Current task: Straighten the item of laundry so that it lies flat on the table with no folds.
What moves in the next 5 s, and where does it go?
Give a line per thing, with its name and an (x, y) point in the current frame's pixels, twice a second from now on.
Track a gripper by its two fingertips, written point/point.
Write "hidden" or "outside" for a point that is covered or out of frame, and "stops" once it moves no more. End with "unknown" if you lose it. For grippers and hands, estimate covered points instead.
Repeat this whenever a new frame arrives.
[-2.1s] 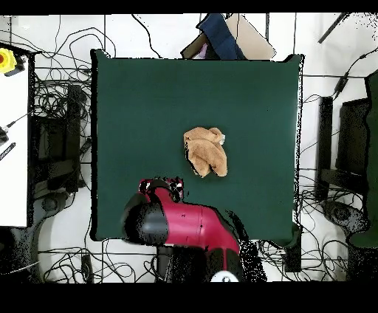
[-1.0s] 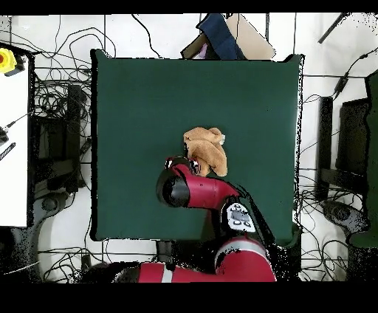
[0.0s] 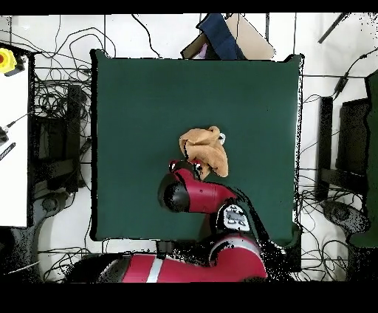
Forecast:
tan towel: (204, 152) (191, 164) (169, 175) (184, 165) (227, 145) (250, 133) (239, 140) (216, 155) (197, 174) (194, 177) (194, 177)
gripper: (190, 157)/(190, 157) (184, 177)/(184, 177) (161, 191)/(161, 191) (180, 182)/(180, 182) (226, 160)/(226, 160) (252, 141)/(252, 141) (232, 145)/(232, 145) (198, 173)/(198, 173) (171, 194)/(181, 193) (165, 186)/(177, 185) (169, 160)/(181, 160)

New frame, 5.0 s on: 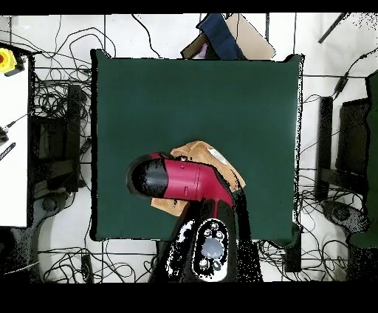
tan towel: (194, 177) (194, 177) (194, 177) (194, 177) (193, 177) (189, 177) (179, 176) (169, 177) (160, 180) (145, 184) (145, 184)
gripper: (169, 159)/(181, 159) (179, 135)/(191, 136) (189, 137)/(199, 137) (193, 145)/(203, 146) (192, 149)/(195, 149) (181, 150)/(181, 150) (153, 155)/(153, 155) (136, 170)/(136, 170) (122, 180)/(122, 180) (100, 190)/(102, 191) (102, 191)/(113, 193)

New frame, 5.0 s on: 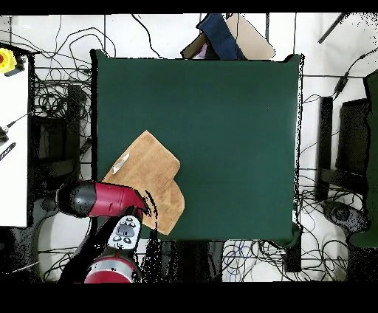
tan towel: (145, 184) (145, 184) (145, 184) (146, 184) (148, 185) (148, 185) (145, 186) (139, 188) (136, 190) (137, 190) (144, 186)
gripper: (102, 191)/(113, 193) (123, 178)/(134, 181) (146, 159)/(156, 162) (171, 167)/(181, 169) (177, 172)/(187, 175) (180, 184)/(190, 188) (164, 192)/(174, 194) (146, 201)/(156, 203) (141, 201)/(151, 202) (146, 201)/(146, 201) (160, 195)/(160, 195)

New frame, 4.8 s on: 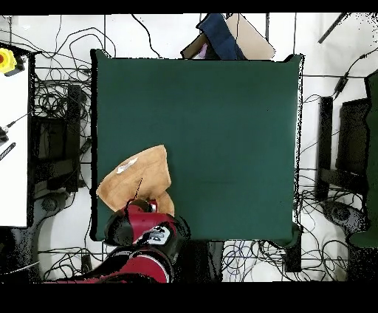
tan towel: (139, 188) (150, 182) (159, 177) (163, 175) (194, 171) (197, 171) stops
gripper: (147, 200)/(147, 200) (166, 191)/(166, 191) (184, 181)/(184, 181) (186, 177)/(186, 177) (207, 179)/(207, 179) (242, 176)/(242, 176) (236, 174)/(245, 175) (223, 177)/(234, 179) (191, 175)/(202, 177) (168, 158)/(179, 159) (155, 167)/(165, 168)

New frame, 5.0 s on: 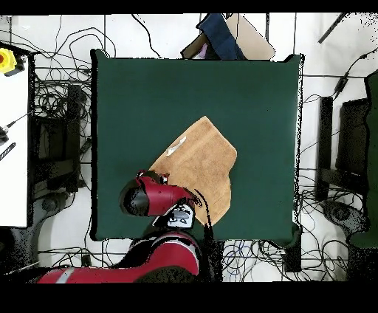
tan towel: (197, 171) (198, 170) (198, 170) (198, 170) (198, 170) (198, 170) (198, 170) (198, 170) (198, 170) (196, 171) (188, 172)
gripper: (155, 173)/(165, 175) (161, 175)/(162, 176) (162, 174)/(162, 174) (160, 175)/(160, 175) (142, 184)/(142, 184) (141, 192)/(141, 192) (148, 179)/(148, 179) (175, 161)/(175, 161) (179, 167)/(179, 167) (175, 169)/(175, 169) (166, 171)/(166, 171)

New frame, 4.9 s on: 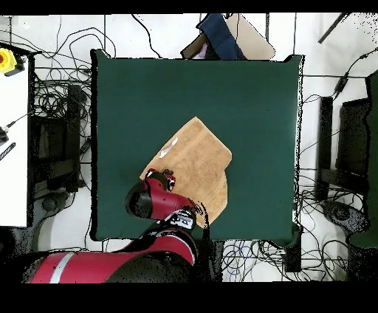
tan towel: (190, 172) (178, 173) (160, 176) (143, 181) stops
gripper: (168, 171)/(168, 171) (154, 173)/(154, 173) (135, 179)/(135, 179) (113, 192)/(113, 192) (92, 221)/(92, 221) (104, 230)/(104, 230) (123, 214)/(123, 214) (143, 184)/(143, 184) (180, 164)/(180, 164) (178, 171)/(178, 171) (181, 172)/(181, 172)

